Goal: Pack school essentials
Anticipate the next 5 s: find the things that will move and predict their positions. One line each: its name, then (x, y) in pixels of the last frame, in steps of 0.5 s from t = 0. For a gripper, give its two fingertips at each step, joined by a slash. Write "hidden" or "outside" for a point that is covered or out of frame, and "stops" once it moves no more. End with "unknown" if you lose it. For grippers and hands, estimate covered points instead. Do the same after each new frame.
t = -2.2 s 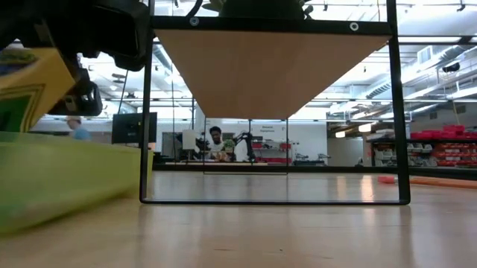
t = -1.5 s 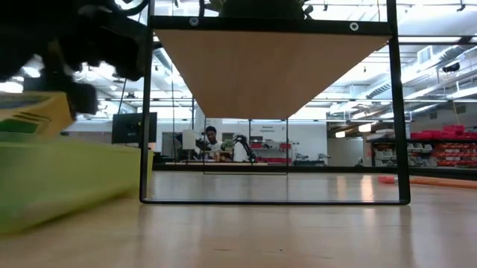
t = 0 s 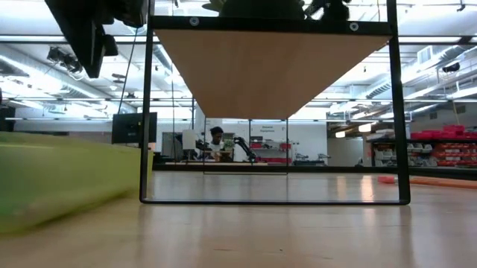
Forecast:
pencil with pink eraser cap: (431, 182) (431, 182) (431, 182) (431, 182) (432, 181) (432, 181) (432, 180) (432, 180) (431, 176) (415, 148) (389, 105)
robot's left gripper: (94, 77)/(87, 66) (107, 81)/(104, 73) (124, 76)/(124, 69) (129, 66)/(130, 61) (128, 67)/(130, 61) (126, 67)/(127, 63) (126, 67)/(127, 63) (126, 67)/(127, 62) (126, 67)/(127, 62) (127, 60)/(127, 53) (158, 44)/(157, 32)
robot's right gripper: (308, 15)/(313, 33) (347, 92)/(353, 103) (372, 143)/(378, 146) (384, 168)/(384, 169) (396, 183)/(395, 181) (397, 184)/(396, 183) (398, 184)/(398, 184) (397, 183)/(397, 183) (396, 180)/(396, 180) (377, 148)/(378, 148) (337, 96)/(338, 97)

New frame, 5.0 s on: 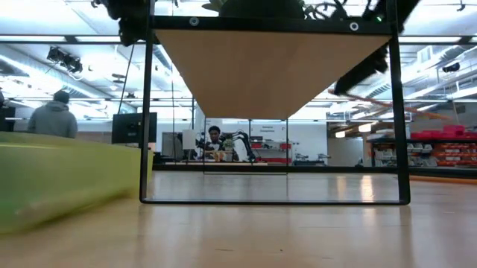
pencil with pink eraser cap: (389, 105) (358, 71) hidden hidden hidden hidden hidden hidden hidden hidden hidden
robot's left gripper: (158, 44)/(157, 32) (178, 24)/(178, 12) (206, 7)/outside (233, 4)/outside outside outside outside outside outside outside outside
robot's right gripper: (337, 96)/(338, 97) (303, 40)/(305, 42) outside outside outside outside outside outside outside outside outside

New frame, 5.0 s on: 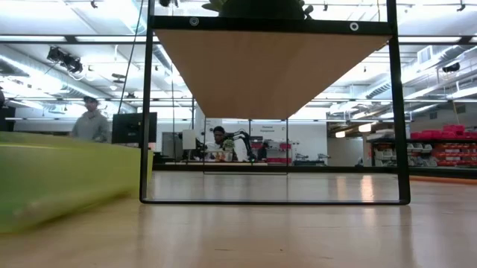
pencil with pink eraser cap: hidden hidden hidden hidden hidden (43, 80) (50, 83) (57, 87) (85, 57) (72, 75) (59, 93)
robot's left gripper: outside outside outside outside (128, 49)/(121, 50) (91, 115)/(81, 117) (118, 133)/(108, 135) (107, 134)/(98, 136) (128, 113)/(121, 115) (90, 136)/(85, 137) (114, 140)/(107, 143)

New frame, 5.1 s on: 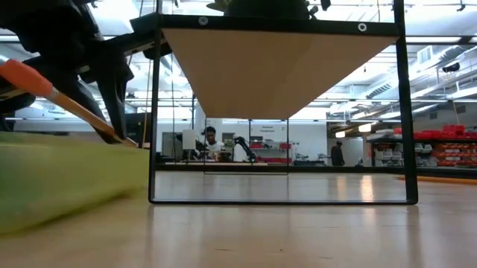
pencil with pink eraser cap: (56, 97) (40, 131) (44, 159) (52, 186) stops
robot's left gripper: (122, 137)/(115, 140) (114, 153)/(107, 156) (118, 164)/(102, 170) (125, 132)/(96, 142) (89, 97)/(73, 101) (103, 78)/(100, 79) (140, 66)/(139, 66) (160, 56)/(159, 55) (168, 49)/(167, 49) (166, 51)/(165, 51) (160, 44)/(160, 44)
robot's right gripper: outside outside outside outside/(286, 2) (288, 9)/(293, 21) (303, 33)/(308, 42) (324, 86)/(330, 93) (373, 142)/(383, 145) (394, 172)/(404, 171) (393, 176)/(400, 176) (398, 182)/(400, 182)

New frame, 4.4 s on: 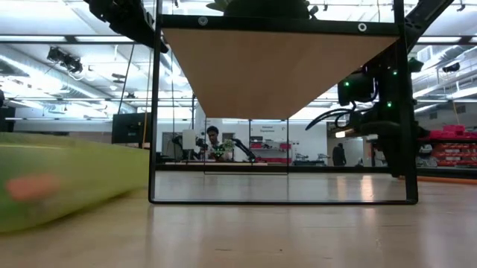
orange pencil: (443, 179) (443, 179) (443, 179) (441, 175) (425, 156) (373, 107) (346, 65) hidden hidden hidden hidden
robot's left gripper: (166, 51)/(166, 51) (161, 47)/(161, 47) (156, 35)/(156, 34) (160, 30)/(159, 30) (164, 24)/(164, 22) (168, 17)/(168, 15) (171, 10)/(172, 6) (180, 2)/outside (199, 6)/outside (212, 3)/outside outside
robot's right gripper: (395, 176)/(403, 176) (399, 183)/(402, 183) (396, 179)/(398, 179) (393, 171)/(394, 171) (370, 140)/(371, 141) (338, 89)/(339, 90) (323, 40)/(324, 41) (302, 1)/(303, 3) outside outside outside

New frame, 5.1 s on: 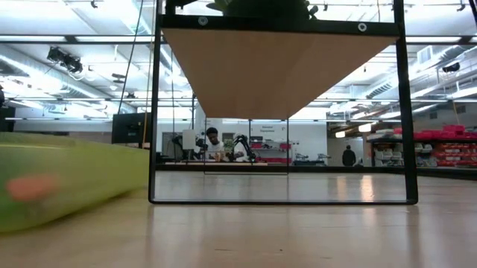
orange pencil: hidden hidden hidden hidden hidden hidden hidden hidden (121, 10) (88, 30) (54, 36)
robot's left gripper: outside outside outside outside outside outside outside outside outside (108, 22)/(104, 17) (61, 41)/(53, 37)

